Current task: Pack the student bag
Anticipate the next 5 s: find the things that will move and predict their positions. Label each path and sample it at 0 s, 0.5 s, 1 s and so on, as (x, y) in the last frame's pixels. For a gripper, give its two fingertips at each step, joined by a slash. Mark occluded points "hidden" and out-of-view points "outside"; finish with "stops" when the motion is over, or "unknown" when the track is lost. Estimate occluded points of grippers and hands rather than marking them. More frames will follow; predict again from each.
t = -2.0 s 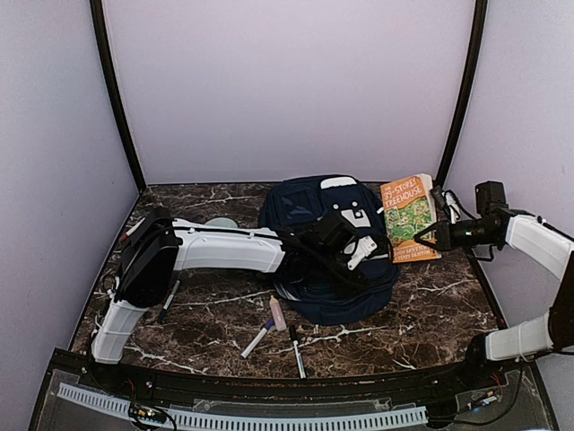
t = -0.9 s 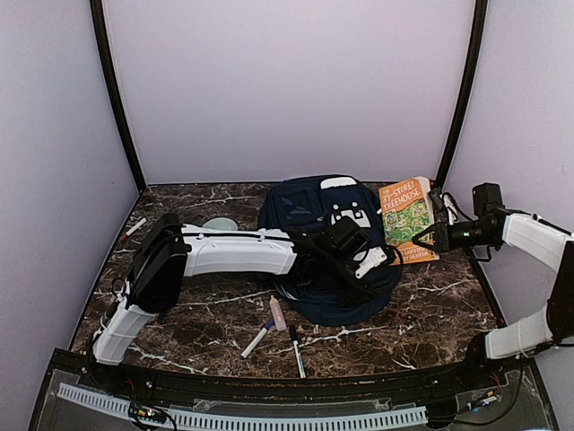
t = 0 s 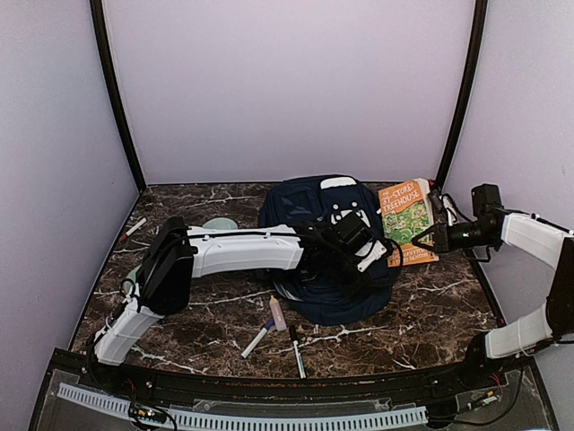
navy backpack: (329, 249) (330, 249) (329, 244) (328, 240) stops
orange paperback book: (408, 222) (426, 176) (423, 192) (407, 217) (379, 246) (360, 265) (358, 262) (355, 260) stops
robot's left gripper: (363, 285)/(365, 287) (364, 272)/(365, 273) (356, 219)/(357, 220) (341, 189)/(343, 189) (334, 180)/(335, 180) (333, 179)/(335, 179) (336, 181)/(337, 181) (348, 193)/(349, 194) (349, 198)/(350, 199) (342, 199)/(343, 200) (341, 200)/(342, 201)
robot's right gripper: (414, 241)/(417, 240) (432, 196)/(435, 195) (436, 212)/(439, 211) (426, 236)/(427, 234) (391, 273)/(391, 271) (372, 285)/(372, 287) (363, 273)/(363, 277) (366, 268)/(366, 273) (365, 262)/(374, 272) (383, 267)/(397, 263) (386, 282)/(392, 261)

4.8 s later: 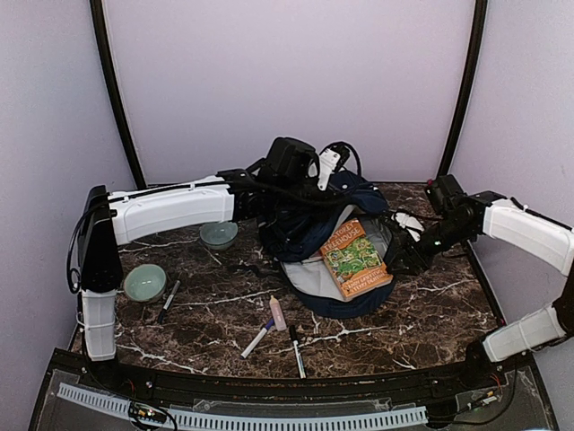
orange paperback book: (354, 259) (352, 258) (346, 250) (335, 234) (330, 228) (325, 221) hidden hidden hidden hidden hidden
robot's left gripper: (342, 198)/(343, 199) (341, 198)/(342, 199) (342, 199)/(344, 200) (344, 199)/(345, 200) (351, 176)/(352, 177) (352, 183)/(353, 184) (349, 194)/(350, 195) (348, 197)/(349, 198) (349, 246)/(350, 247) (317, 264)/(332, 276) (257, 268)/(272, 277)
robot's right gripper: (388, 271)/(396, 256) (383, 287)/(386, 260) (371, 284)/(373, 260) (349, 263)/(352, 239) (343, 266)/(346, 244) (336, 252)/(342, 232) (339, 252)/(347, 230) (363, 287)/(366, 259) (406, 271)/(415, 248) (385, 238)/(395, 222) (354, 294)/(355, 270)

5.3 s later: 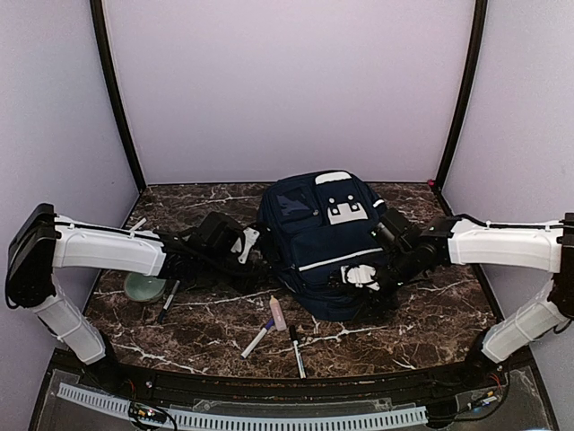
robot's left gripper: (254, 274)/(268, 281) (260, 272)/(271, 278) (271, 276)/(278, 281) (283, 278)/(286, 281) (284, 280)/(290, 286) (282, 272)/(286, 276) (289, 272)/(291, 274) (292, 277)/(297, 283) (294, 281)/(297, 284) (287, 285)/(288, 287) (287, 282)/(291, 286)
robot's right gripper: (355, 321)/(351, 293) (356, 303)/(356, 298) (390, 292)/(391, 289) (389, 292)/(392, 273) (348, 256)/(353, 244) (321, 241)/(328, 232) (317, 244)/(325, 236) stops

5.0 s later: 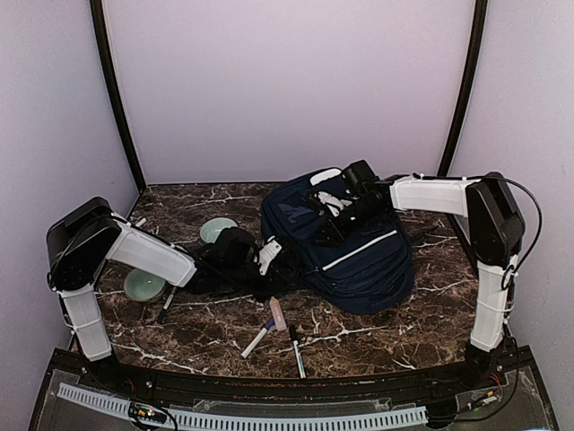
navy backpack: (337, 242) (337, 241) (337, 241) (337, 240) (337, 238) (338, 236) (344, 239) (357, 246) (358, 247) (358, 247) (355, 241)
robot's left gripper: (288, 284)/(289, 286) (289, 276)/(296, 283) (297, 279)/(302, 284) (296, 283)/(297, 283) (313, 291)/(314, 292) (336, 305)/(337, 306) (357, 306)/(358, 307) (393, 323)/(395, 328) (368, 322)/(371, 336) (375, 294)/(378, 312) (371, 289)/(374, 299)
robot's right gripper: (315, 244)/(323, 237) (315, 244)/(323, 237) (314, 244)/(322, 237) (314, 244)/(321, 237) (313, 245)/(321, 238) (313, 247)/(320, 240) (319, 247)/(326, 241) (377, 217)/(388, 210) (411, 277)/(420, 263) (412, 295)/(419, 282) (405, 272)/(414, 261)

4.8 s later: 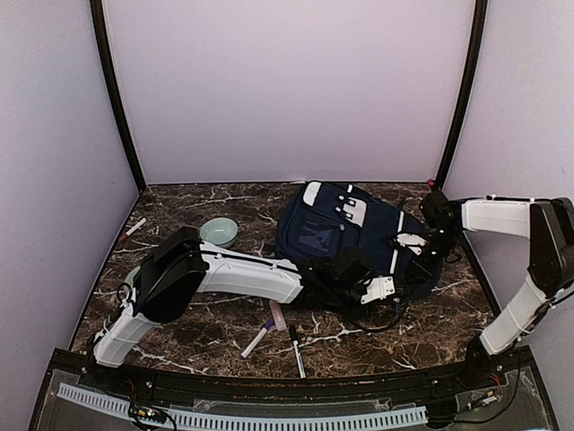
robot's left gripper: (373, 295)/(375, 310) (371, 285)/(372, 287) (379, 282)/(379, 283) (381, 280)/(382, 281) (382, 278)/(383, 279) (384, 277)/(384, 278) (379, 284)/(380, 284) stops
robot's right gripper: (408, 282)/(415, 270) (411, 258)/(420, 245) (406, 286)/(415, 273) (399, 287)/(409, 276) (404, 278)/(407, 275) (408, 275)/(410, 272) (400, 288)/(402, 285) (401, 288)/(404, 285) (403, 287)/(406, 285) (407, 285)/(409, 284) (408, 285)/(411, 284)

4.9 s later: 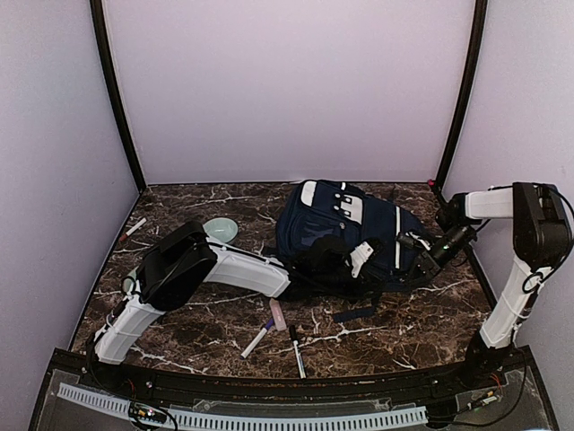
navy backpack: (352, 238) (352, 238) (353, 238) (351, 240) (341, 243) (334, 252) (332, 253) (330, 254) (328, 255) (328, 257) (327, 262)
pink glue bottle: (277, 313) (277, 313) (277, 313) (277, 313) (277, 313) (277, 313) (276, 313) (276, 313) (275, 312) hidden (264, 314)
robot's left gripper: (380, 284)/(380, 284) (380, 283)/(381, 284) (380, 284)/(380, 284) (365, 290)/(366, 290) (333, 290)/(336, 294) (352, 284)/(361, 299) (365, 297)/(371, 305) (369, 303)/(369, 303) (371, 310)/(371, 310) (368, 316)/(368, 316) (346, 305)/(352, 322)
robot's right gripper: (408, 285)/(411, 284) (412, 281)/(413, 280) (426, 273)/(427, 272) (444, 262)/(446, 261) (431, 266)/(432, 264) (399, 280)/(399, 277) (390, 285)/(390, 282) (408, 287)/(408, 285) (414, 276)/(415, 274) (413, 256)/(415, 254) (409, 269)/(410, 267)

